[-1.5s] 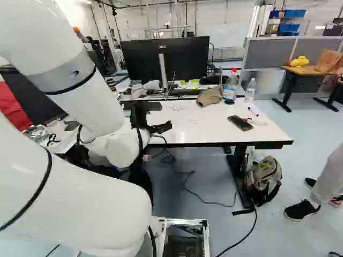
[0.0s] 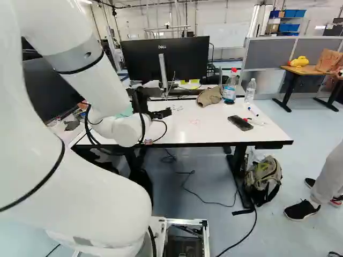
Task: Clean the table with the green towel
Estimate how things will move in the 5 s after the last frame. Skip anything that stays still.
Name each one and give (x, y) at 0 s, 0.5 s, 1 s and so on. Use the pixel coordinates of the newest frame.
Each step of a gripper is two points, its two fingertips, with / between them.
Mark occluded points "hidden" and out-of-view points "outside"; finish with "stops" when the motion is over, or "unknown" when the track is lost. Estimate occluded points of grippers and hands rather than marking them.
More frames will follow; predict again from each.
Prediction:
robot's right gripper: (147, 111)/(170, 110) (142, 102)/(165, 101) (137, 97)/(159, 95) (131, 95)/(152, 93) (127, 94)/(147, 91) (125, 91)/(144, 89) (124, 95)/(143, 92) (122, 102)/(140, 100) (122, 110)/(140, 107) stops

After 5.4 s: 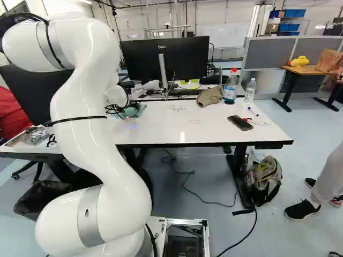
green towel: (128, 110) (128, 110) (128, 110) (129, 110) (129, 110) (129, 110) (129, 110) (130, 109) (137, 106) (145, 100) (152, 95)
robot's right gripper: (125, 111)/(140, 109) (132, 110)/(134, 110) (132, 110)/(134, 110) (126, 111)/(139, 109) (124, 113)/(141, 110) (127, 113)/(139, 111) (132, 112)/(135, 112) (133, 110)/(135, 109) (139, 104)/(141, 104) (145, 98)/(147, 98) (151, 95)/(153, 94)

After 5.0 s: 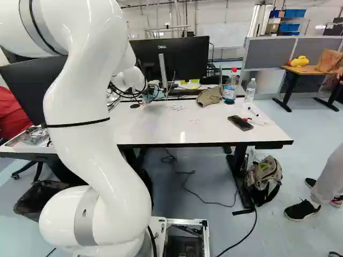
green towel: (152, 95) (158, 95) (163, 97) (164, 100) (164, 103) (164, 103) (164, 104) (164, 105) (165, 106) (165, 106) (168, 106)
robot's right gripper: (151, 95)/(153, 94) (158, 94)/(160, 94) (162, 93)/(165, 93) (162, 96)/(165, 96) (163, 100)/(165, 100) (163, 101)/(165, 101) (163, 103)/(165, 103) (163, 106)/(165, 106) (163, 110)/(165, 110) (163, 111)/(165, 111) (168, 109)/(171, 109)

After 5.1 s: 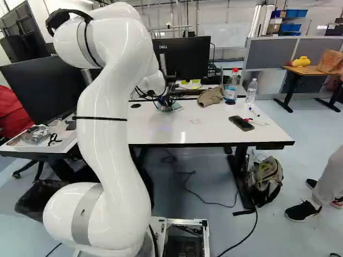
green towel: (169, 106) (174, 104) (178, 103) (183, 104) (182, 105) (179, 106) (177, 106) (176, 105) (175, 104) (177, 104) (182, 105)
robot's right gripper: (169, 108)/(172, 108) (174, 106)/(176, 106) (179, 105)/(182, 105) (184, 106)/(187, 106) (183, 109)/(186, 109) (178, 110)/(180, 110) (171, 109)/(174, 109) (167, 107)/(170, 107) (171, 105)/(174, 105) (178, 105)/(180, 105) (184, 106)/(186, 106)

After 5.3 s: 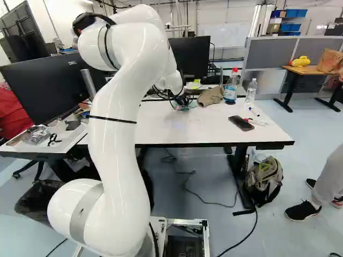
green towel: (185, 105) (185, 108) (181, 109) (180, 107) (178, 105) (177, 103) (174, 102) (171, 103) (167, 106) (165, 108) (164, 109)
robot's right gripper: (186, 108)/(188, 108) (185, 111)/(187, 111) (179, 112)/(181, 112) (175, 110)/(177, 110) (175, 107)/(178, 107) (176, 105)/(178, 105) (174, 103)/(177, 103) (169, 101)/(171, 101) (164, 103)/(166, 103) (162, 107)/(165, 106) (161, 109)/(164, 109)

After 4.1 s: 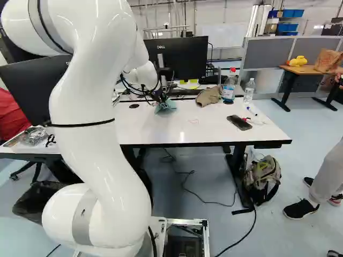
green towel: (166, 107) (165, 108) (164, 109) (167, 106) (170, 99) (172, 96) (172, 95) (170, 96) (170, 100) stops
robot's right gripper: (163, 104)/(166, 104) (162, 107)/(165, 107) (161, 109)/(164, 109) (164, 104)/(167, 104) (168, 97)/(171, 97) (171, 94)/(174, 94) (169, 92)/(172, 92) (168, 94)/(170, 94) (169, 98)/(171, 98) (169, 102)/(171, 101) (169, 102)/(171, 102)

